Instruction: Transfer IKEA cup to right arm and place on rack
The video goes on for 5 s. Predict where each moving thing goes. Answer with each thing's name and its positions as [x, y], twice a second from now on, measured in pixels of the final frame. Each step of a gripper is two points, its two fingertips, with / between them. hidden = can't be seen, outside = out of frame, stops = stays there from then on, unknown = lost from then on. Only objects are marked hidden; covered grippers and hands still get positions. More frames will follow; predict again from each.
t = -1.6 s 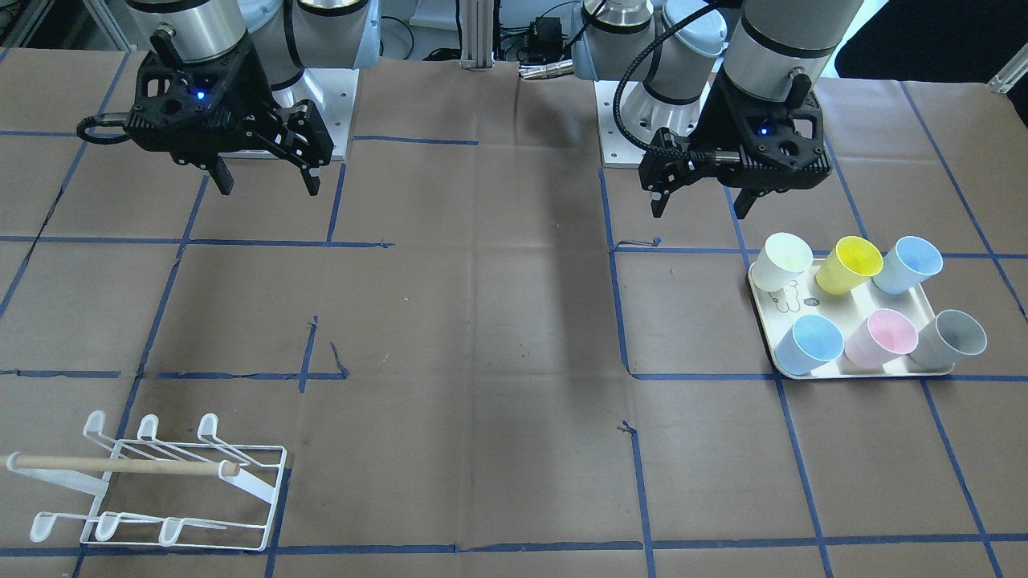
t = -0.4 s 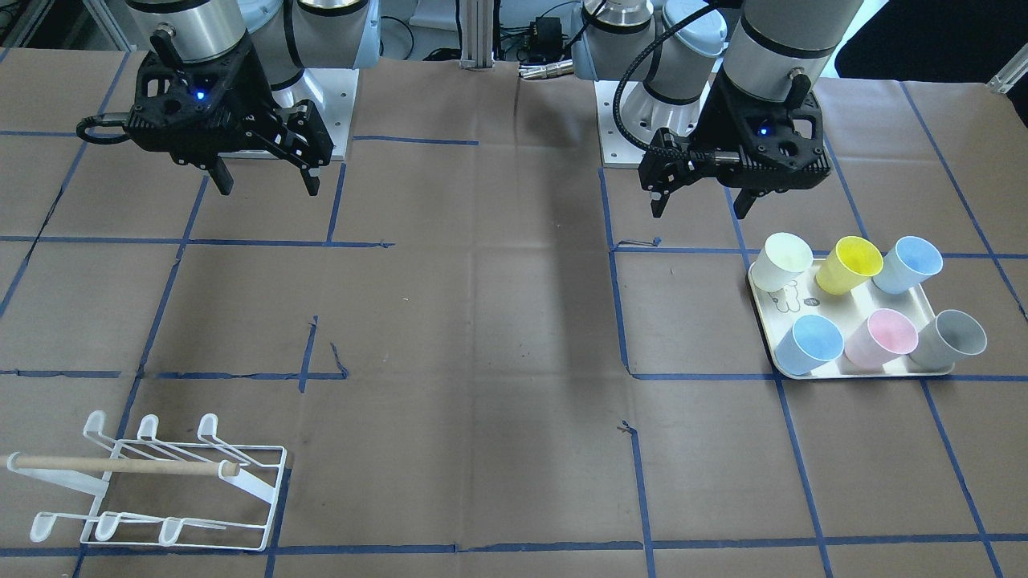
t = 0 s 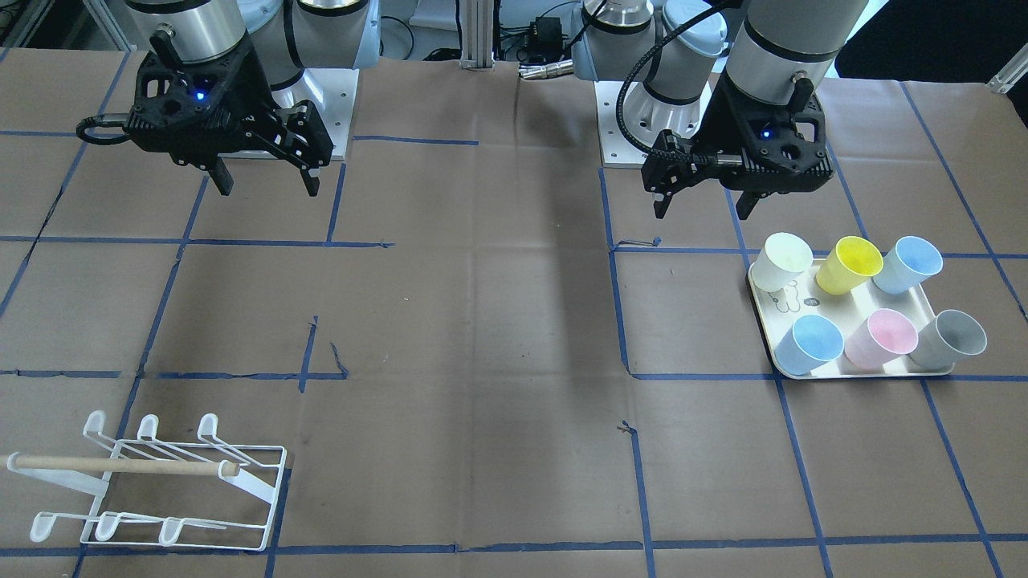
light blue cup: [808, 344] [808, 344] [808, 344] [808, 344] [808, 344] [808, 344] [808, 344] [817, 341] [839, 335] [860, 329] [848, 321]
robot's left gripper: [736, 215]/[662, 214] [785, 224]/[710, 218] [901, 225]/[828, 221] [895, 242]/[828, 238] [860, 279]/[798, 277] [830, 314]/[774, 313] [814, 331]/[761, 330] [818, 335]/[767, 334] [803, 341]/[791, 341] [832, 331]/[830, 331] [851, 297]/[850, 297]
robot's right gripper: [313, 191]/[234, 190] [312, 191]/[234, 190] [312, 192]/[234, 191] [312, 192]/[234, 192] [311, 193]/[233, 192] [311, 193]/[234, 192] [319, 198]/[245, 197] [325, 214]/[254, 209] [339, 261]/[274, 257] [371, 260]/[322, 267] [389, 233]/[359, 250]

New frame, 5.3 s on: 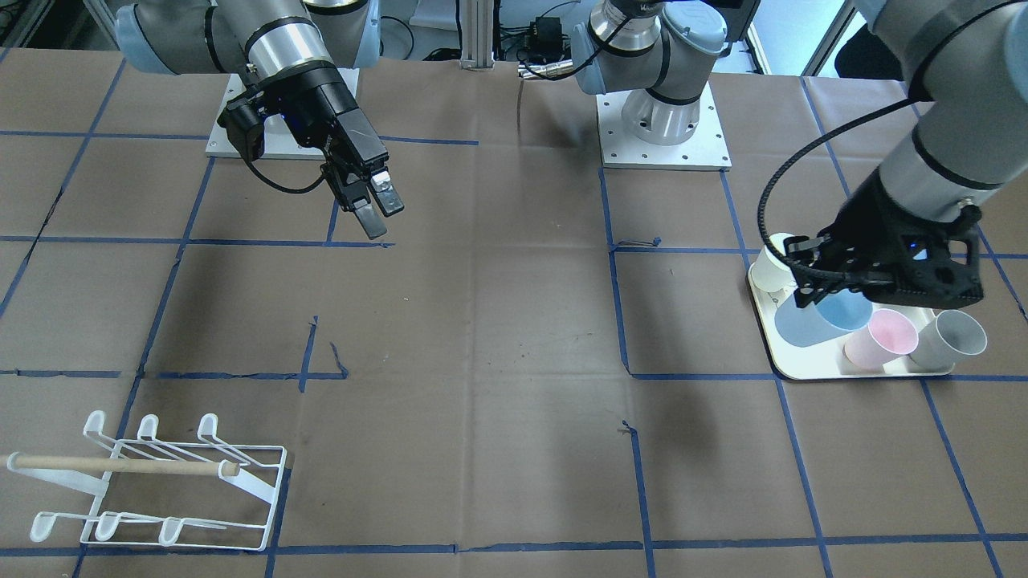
light blue cup: [822, 316] [735, 344] [648, 371] [579, 339] [519, 282] [483, 248] stops
robot's left gripper: [805, 300]/[804, 300] [691, 313]/[689, 312] [608, 343]/[606, 342] [531, 303]/[529, 302] [491, 237]/[490, 235] [483, 214]/[482, 213] stops
robot's right gripper: [394, 215]/[379, 236] [391, 184]/[398, 210] [384, 182]/[405, 201] [386, 188]/[407, 203] [406, 203]/[420, 209] [409, 206]/[420, 212] [414, 214]/[424, 219] [445, 230]/[448, 231] [463, 243]/[464, 243] [469, 257]/[468, 255] [474, 261]/[472, 259]

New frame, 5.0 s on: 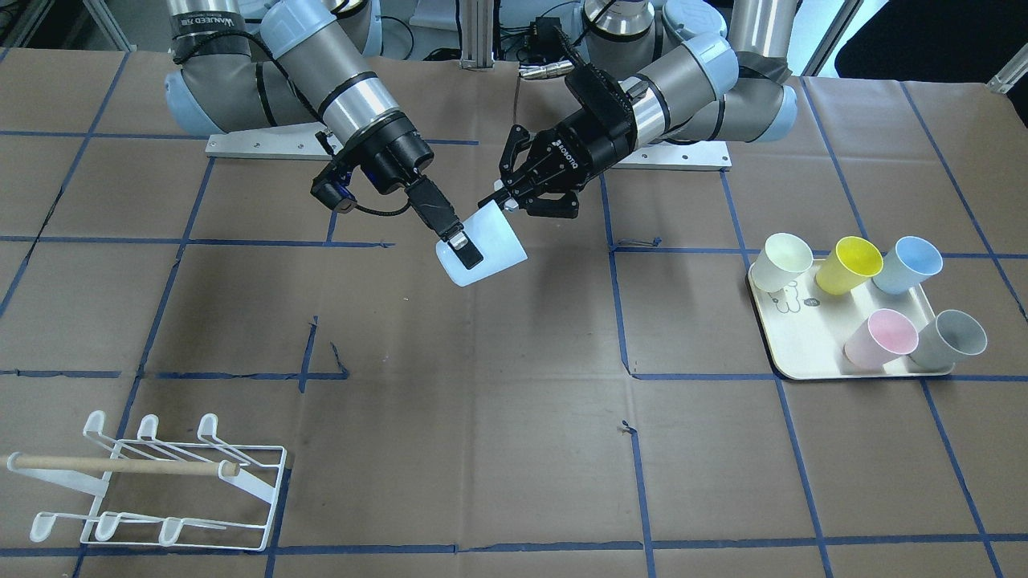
light blue cup: [480, 246] [481, 245] [482, 244] [447, 278] [397, 327] [284, 411] [169, 496] [70, 570] [88, 558] [106, 547] [123, 539]
robot's left gripper: [482, 213]/[481, 212] [483, 215]/[480, 211] [510, 236]/[475, 188] [574, 257]/[522, 202] [677, 308]/[607, 270] [744, 288]/[668, 278] [749, 210]/[677, 212] [770, 192]/[699, 194] [841, 177]/[776, 178] [852, 174]/[791, 176] [824, 206]/[767, 208]
robot's right gripper: [474, 261]/[473, 259] [477, 263]/[475, 261] [476, 262]/[475, 260] [470, 278]/[468, 277] [398, 339]/[391, 344] [252, 444]/[223, 446] [157, 535]/[95, 530] outside outside [135, 566]/[73, 551] [151, 554]/[92, 539]

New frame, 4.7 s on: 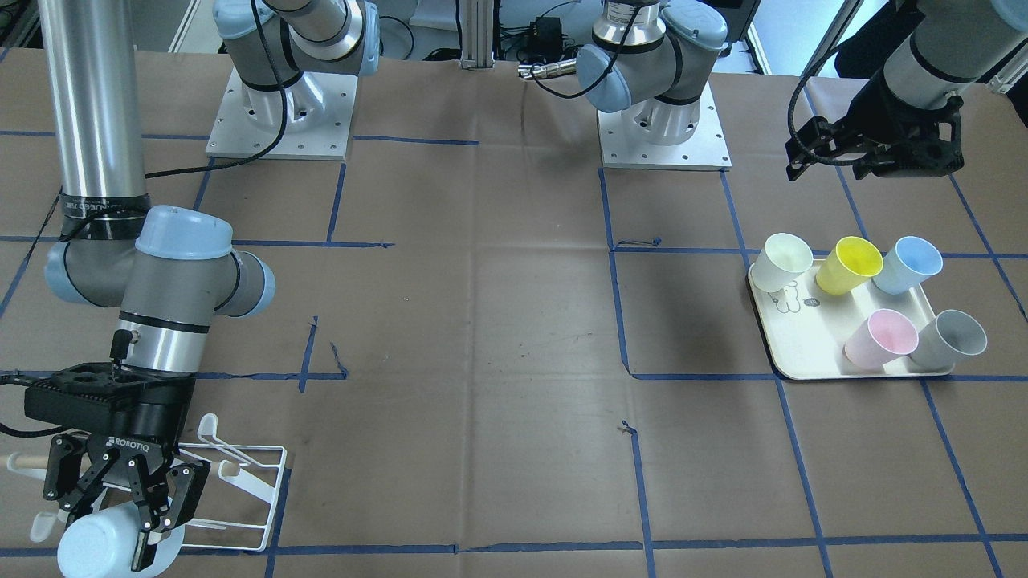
light blue cup: [114, 541] [131, 537] [147, 535] [163, 535] [178, 535] stops
cream white cup: [781, 262] [781, 262] [781, 262] [781, 262] [781, 262] [803, 262] [834, 263] [811, 289] [716, 335] [645, 333] [574, 331]
robot's left gripper: [842, 187]/[783, 188] [807, 219]/[753, 221] [785, 247]/[733, 245] [783, 258]/[732, 255] [783, 259]/[749, 258] [778, 267]/[776, 267] [831, 245]/[830, 245] [803, 265]/[801, 265] [689, 319]/[687, 318] [602, 315]/[600, 313] [544, 287]/[543, 286]
robot's right gripper: [144, 559]/[83, 543] [160, 554]/[100, 539] [172, 552]/[103, 536] [178, 551]/[95, 532] [164, 534]/[73, 516] [211, 446]/[116, 444] [338, 337]/[274, 361] [380, 299]/[362, 327] [365, 282]/[384, 304] [385, 282]/[407, 296] [417, 290]/[432, 293]

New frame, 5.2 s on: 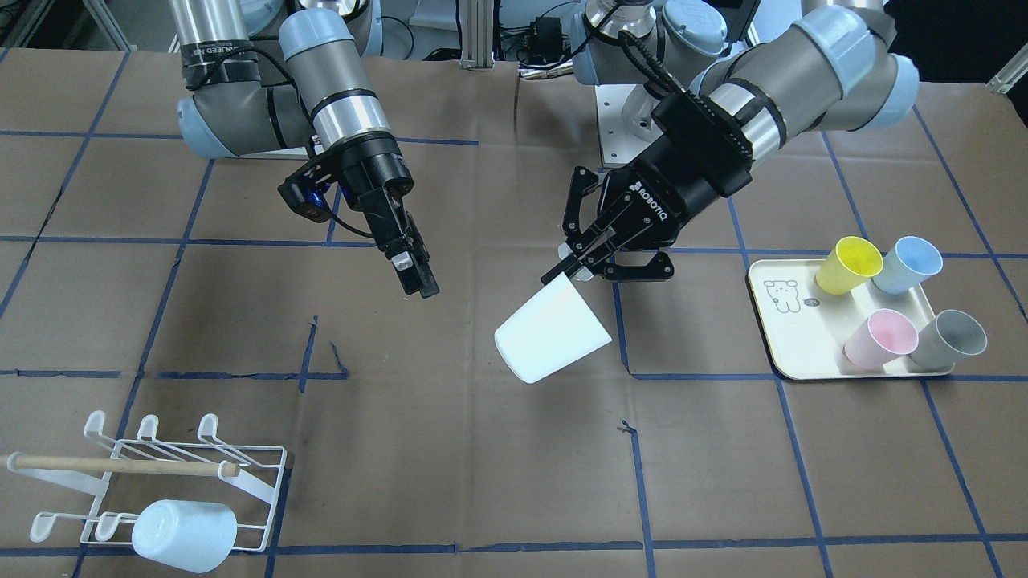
cream white cup: [551, 331] [522, 295] [501, 270] [501, 270] [501, 270] [501, 270] [501, 270] [501, 270] [501, 270] [420, 303] [301, 352]
robot's left gripper: [533, 275]/[532, 273] [507, 244]/[506, 242] [501, 235]/[500, 233] [502, 236]/[501, 235] [502, 237]/[501, 235] [502, 237]/[501, 236] [502, 238]/[501, 236] [508, 244]/[498, 229] [541, 265]/[499, 200] [606, 288]/[554, 224] [690, 358]/[624, 314]
robot's right gripper: [424, 290]/[437, 292] [430, 288]/[442, 289] [432, 279]/[444, 283] [457, 271]/[465, 276] [471, 275]/[477, 278] [488, 286]/[492, 287] [494, 291]/[496, 291] [496, 293]/[498, 293] [496, 294]/[498, 293] [474, 320]/[478, 318] [336, 384]/[339, 386]

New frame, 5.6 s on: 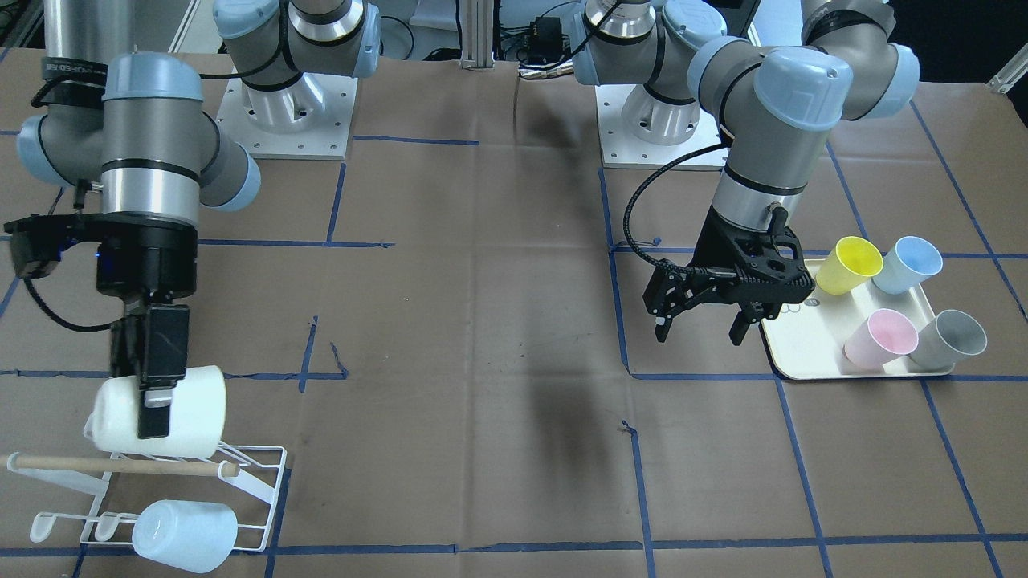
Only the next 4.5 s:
cream white cup: [159, 411] [104, 457] [48, 503] [1, 542] [11, 536] [20, 530] [34, 526] [60, 529] [72, 530] [72, 530]
robot's left gripper: [730, 342]/[662, 338] [741, 247]/[669, 249] [739, 218]/[668, 220] stops
robot's right gripper: [157, 434]/[139, 432] [38, 474]/outside outside outside outside [19, 557]/outside [25, 550]/outside outside outside [133, 406]/[40, 395]

